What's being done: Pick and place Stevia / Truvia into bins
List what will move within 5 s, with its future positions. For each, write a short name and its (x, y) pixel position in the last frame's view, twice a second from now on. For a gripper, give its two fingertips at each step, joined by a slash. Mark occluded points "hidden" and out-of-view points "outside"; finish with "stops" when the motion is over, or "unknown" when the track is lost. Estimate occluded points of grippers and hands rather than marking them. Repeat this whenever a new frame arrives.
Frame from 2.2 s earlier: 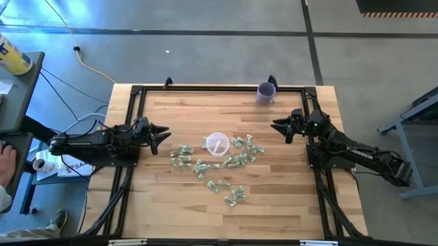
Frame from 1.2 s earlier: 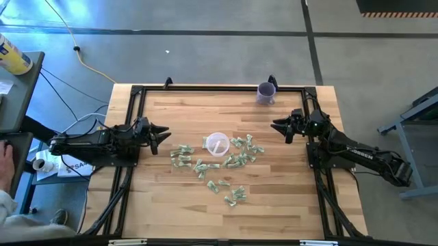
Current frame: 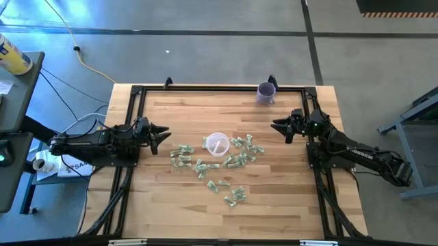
robot's left gripper: (169, 129)/(171, 134) (169, 129)/(171, 134) (169, 129)/(171, 134) (169, 129)/(171, 134) (169, 129)/(171, 134) (169, 129)/(171, 134) (169, 129)/(171, 134) (169, 129)/(171, 134) (169, 129)/(171, 134) (165, 119)/(168, 125) (168, 126)/(171, 130)

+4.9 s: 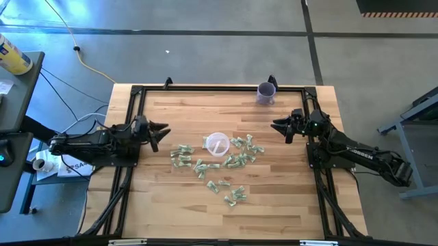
green sweetener packet: (185, 148) (185, 148) (185, 148) (185, 148) (185, 148) (185, 148) (185, 148) (186, 148) (186, 148) (203, 132) hidden
robot's left gripper: (168, 125)/(171, 130) (169, 128)/(171, 130) (166, 121)/(168, 121) (166, 121)/(167, 119) (174, 132)/(175, 133) (176, 141)/(179, 146) (181, 139)/(183, 145) (180, 143)/(180, 149) (182, 145)/(182, 147) (199, 131)/(199, 131) (217, 144)/(217, 144)
robot's right gripper: (270, 125)/(272, 122) (270, 125)/(272, 122) (271, 125)/(272, 121) (289, 93)/(287, 94) (270, 109)/(275, 108) (274, 118)/(279, 114) (278, 121)/(283, 116) stops

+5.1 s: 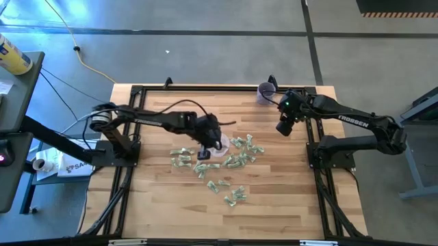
green sweetener packet: (259, 150) (259, 150) (259, 150) (259, 150) hidden (220, 142) (219, 145) stops
robot's left gripper: (217, 146)/(217, 147) (209, 140)/(210, 145) (192, 132)/(193, 137) (182, 134)/(183, 139) (177, 135)/(178, 139) (177, 138)/(178, 142) (184, 137)/(184, 141) (188, 148)/(187, 152) (190, 147)/(190, 148) (211, 126)/(211, 126) (217, 138)/(216, 142)
robot's right gripper: (281, 120)/(284, 116) (273, 122)/(276, 116) (260, 146)/(261, 140) (257, 149)/(259, 146) (235, 131)/(235, 130) (220, 140)/(220, 139) (233, 140)/(234, 129) (255, 142)/(258, 131) (257, 141)/(261, 130) (260, 130)/(264, 122) (262, 130)/(266, 122)

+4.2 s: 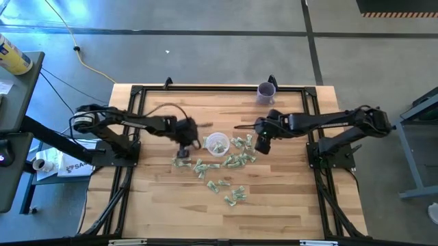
green sweetener packet: (205, 143) (205, 143) (205, 143) (205, 143) hidden hidden hidden hidden (218, 145) stops
robot's left gripper: (195, 142)/(195, 142) (214, 137)/(214, 137) (211, 127)/(211, 135) (201, 135)/(205, 142) (203, 140)/(208, 146) (204, 142)/(205, 144) (211, 131)/(211, 131) (221, 143)/(221, 145) (213, 132)/(214, 140) (200, 134)/(203, 139) (192, 137)/(195, 142)
robot's right gripper: (257, 136)/(261, 127) (261, 130)/(266, 122) (263, 130)/(267, 121) (266, 129)/(270, 120) (269, 125)/(273, 116) (269, 124)/(273, 115) (268, 123)/(272, 115) (259, 134)/(261, 125) (252, 143)/(250, 134) (248, 141)/(245, 133) (249, 135)/(250, 128)

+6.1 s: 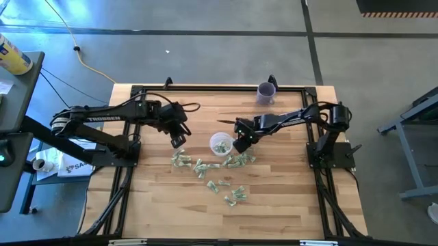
translucent plastic cup: (221, 144) (221, 144) (221, 144) (218, 143) (213, 142) (209, 141) stops
green sweetener packet: (221, 148) (221, 148) (221, 148) (218, 147) (213, 145) (209, 143) stops
green sweetener packet: (222, 147) (222, 147) (222, 147) (220, 146) (215, 145) (211, 143) stops
green sweetener packet: (222, 149) (222, 149) (222, 149) (220, 148) (215, 146) (211, 145) stops
green sweetener packet: (220, 147) (220, 147) (220, 147) (217, 146) (212, 144) (208, 143) stops
green sweetener packet: hidden (229, 136) (225, 138) (218, 140) (213, 141) (208, 141) stops
robot's left gripper: (182, 129)/(185, 134) (182, 131)/(184, 137) (181, 137)/(183, 141) (181, 137)/(183, 141) (180, 137)/(183, 141) (178, 138)/(180, 143) (176, 136)/(178, 141) (175, 135)/(177, 140) (174, 134)/(177, 139) (175, 139)/(177, 144) (175, 143)/(178, 148)
robot's right gripper: (245, 143)/(247, 141) (233, 135)/(233, 135) (222, 139)/(223, 138) (241, 143)/(241, 133) (231, 156)/(231, 149) (239, 139)/(242, 132) (239, 141)/(242, 136) (238, 135)/(238, 135) (215, 136)/(215, 135) (213, 135)/(214, 129) (240, 134)/(240, 123)

